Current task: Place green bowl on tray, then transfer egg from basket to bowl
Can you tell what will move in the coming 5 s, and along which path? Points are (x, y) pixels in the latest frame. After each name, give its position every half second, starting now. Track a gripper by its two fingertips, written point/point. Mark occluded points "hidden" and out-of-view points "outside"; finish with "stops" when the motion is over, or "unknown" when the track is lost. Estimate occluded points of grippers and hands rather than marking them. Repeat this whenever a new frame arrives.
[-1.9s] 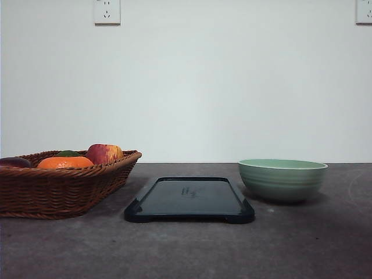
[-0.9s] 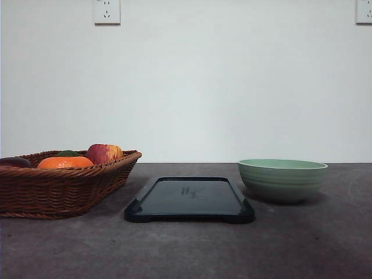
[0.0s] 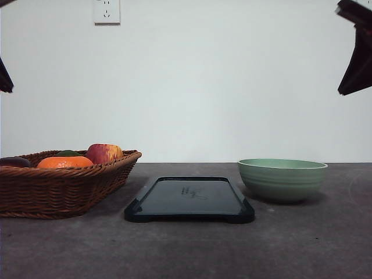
green bowl: (282, 181) (282, 181) (282, 181) (282, 181) (286, 181) (277, 158) (226, 113) (197, 134) (189, 167) (186, 172) (185, 176)
robot's left gripper: (17, 90)/(17, 90) (11, 95)/(31, 84) stops
robot's right gripper: (336, 96)/(336, 96) (324, 104)/(345, 112) (318, 101)/(338, 108) (314, 144)/(333, 149) (323, 179)/(323, 179) (318, 154)/(318, 154) (254, 106)/(254, 106) (222, 139)/(222, 139) (218, 163)/(218, 163) (211, 170)/(222, 172) (212, 124)/(222, 126)

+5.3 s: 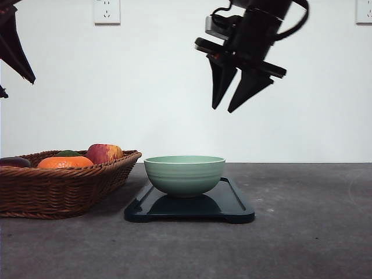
robot's left gripper: (13, 93)/(32, 83) (13, 93)/(32, 83) (9, 94)/(37, 80) (35, 101)/(59, 93) (56, 142)/(77, 140) (57, 154)/(78, 153) (59, 165)/(81, 164) (58, 173)/(80, 172) (62, 179)/(74, 179) (60, 181)/(70, 180) (64, 132)/(73, 131)
robot's right gripper: (213, 109)/(224, 112) (251, 121)/(262, 124) (293, 117)/(305, 120) (295, 112)/(308, 115) (296, 112)/(308, 115) (294, 109)/(306, 113) stops

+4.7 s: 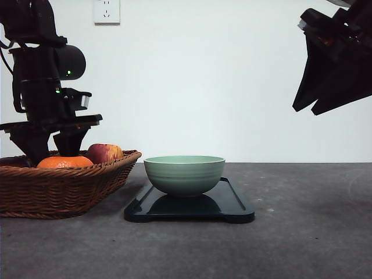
brown egg: hidden hidden (149, 79) (177, 122) (185, 163) hidden hidden hidden hidden hidden hidden
robot's left gripper: (60, 179)/(70, 179) (73, 120)/(82, 118) (149, 80)/(157, 75) (182, 116)/(190, 113) (192, 161)/(201, 159) (186, 176)/(203, 173) (184, 170)/(203, 167) (160, 94)/(178, 86) (101, 108)/(121, 99) (61, 103)/(82, 93) (70, 100)/(70, 100)
robot's right gripper: (293, 109)/(306, 112) (293, 109)/(306, 112) (293, 108)/(305, 111) (293, 108)/(305, 112) (293, 109)/(306, 112) (294, 109)/(306, 113) (297, 114)/(310, 117) (299, 116)/(312, 119) (289, 103)/(301, 107) (288, 103)/(300, 107) (291, 102)/(292, 102)

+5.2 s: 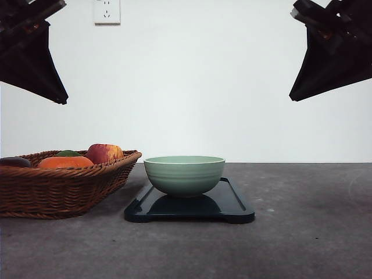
robot's left gripper: (70, 100)/(70, 100) (27, 77)/(27, 77) outside outside stops
robot's right gripper: (288, 98)/(289, 98) (288, 97)/(288, 97) (288, 97)/(288, 97) (286, 94)/(287, 94) (294, 79)/(295, 79) outside outside stops

